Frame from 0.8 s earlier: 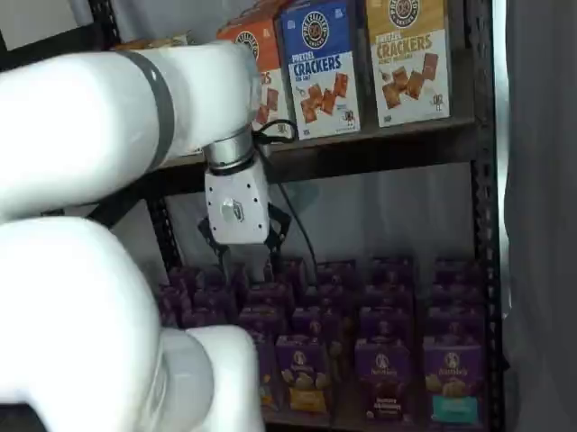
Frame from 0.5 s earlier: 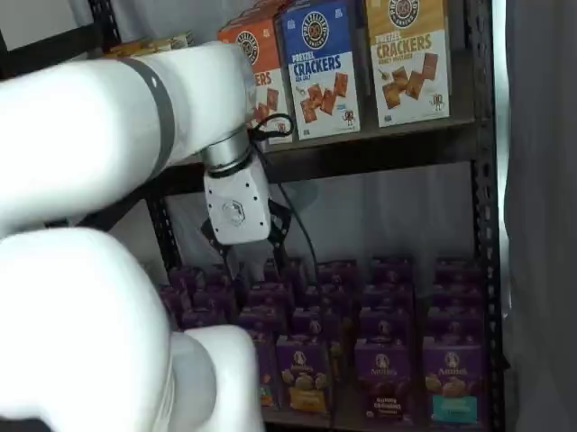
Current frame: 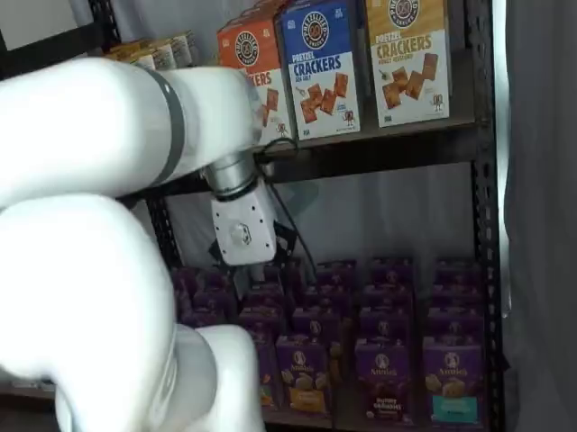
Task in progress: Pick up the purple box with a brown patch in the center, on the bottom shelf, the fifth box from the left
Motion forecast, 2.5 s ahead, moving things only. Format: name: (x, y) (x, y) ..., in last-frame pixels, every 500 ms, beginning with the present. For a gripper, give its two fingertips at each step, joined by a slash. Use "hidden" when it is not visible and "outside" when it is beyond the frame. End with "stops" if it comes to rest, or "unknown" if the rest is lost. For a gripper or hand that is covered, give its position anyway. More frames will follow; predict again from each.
gripper: (244, 291)/(286, 286) (257, 314)/(297, 310) (271, 335)/(310, 331) (292, 349)/(330, 345) (308, 349)/(345, 345) (321, 349)/(357, 348)

